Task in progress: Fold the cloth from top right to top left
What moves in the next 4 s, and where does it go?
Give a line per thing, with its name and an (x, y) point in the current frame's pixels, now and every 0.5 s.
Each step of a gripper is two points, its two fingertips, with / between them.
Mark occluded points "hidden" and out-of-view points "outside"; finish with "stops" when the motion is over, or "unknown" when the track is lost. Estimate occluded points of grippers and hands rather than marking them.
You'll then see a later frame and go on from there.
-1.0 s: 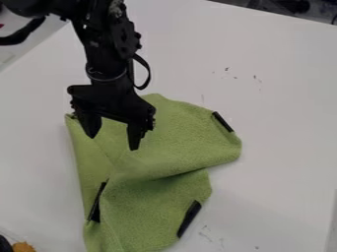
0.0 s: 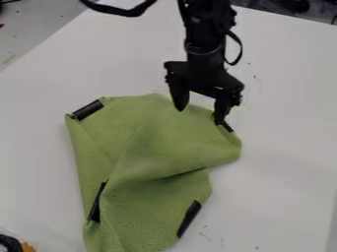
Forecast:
green cloth: (145, 166) (145, 166) (147, 166) (151, 166) (154, 166) (160, 166) (145, 167) (133, 167) (131, 167)
black robot gripper: (180, 111)/(217, 125) (202, 113)/(239, 123) (212, 116)/(242, 123) (219, 116)/(235, 120) (229, 116)/(233, 116) (196, 78)/(200, 77) (113, 77)/(117, 76) (79, 98)/(85, 96) (63, 99)/(83, 102)

